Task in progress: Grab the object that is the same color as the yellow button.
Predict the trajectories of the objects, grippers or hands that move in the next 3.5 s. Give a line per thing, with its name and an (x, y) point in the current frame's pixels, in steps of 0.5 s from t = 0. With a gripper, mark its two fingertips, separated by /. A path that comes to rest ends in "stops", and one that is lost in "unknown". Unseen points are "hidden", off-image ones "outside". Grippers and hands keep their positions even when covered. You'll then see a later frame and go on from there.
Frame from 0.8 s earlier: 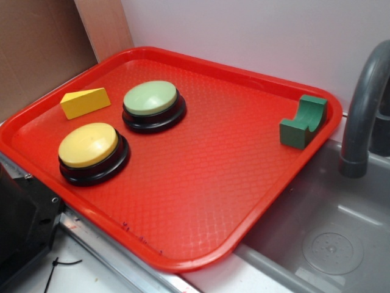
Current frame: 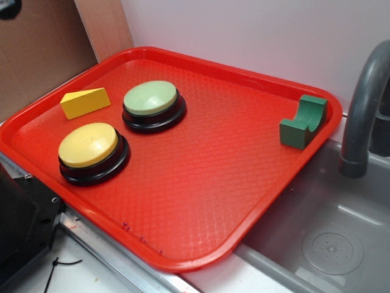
yellow triangular block: (85, 103) (85, 103) (85, 103) (85, 103) (85, 103) (86, 102) (75, 77) (77, 27)
robot's right gripper: outside/(21, 16) (13, 38)/(25, 49) (38, 58)/(51, 72) (67, 79)/(76, 96) (79, 98)/(88, 116) (81, 107)/(88, 119) (68, 97)/(79, 105) (65, 50)/(83, 51)

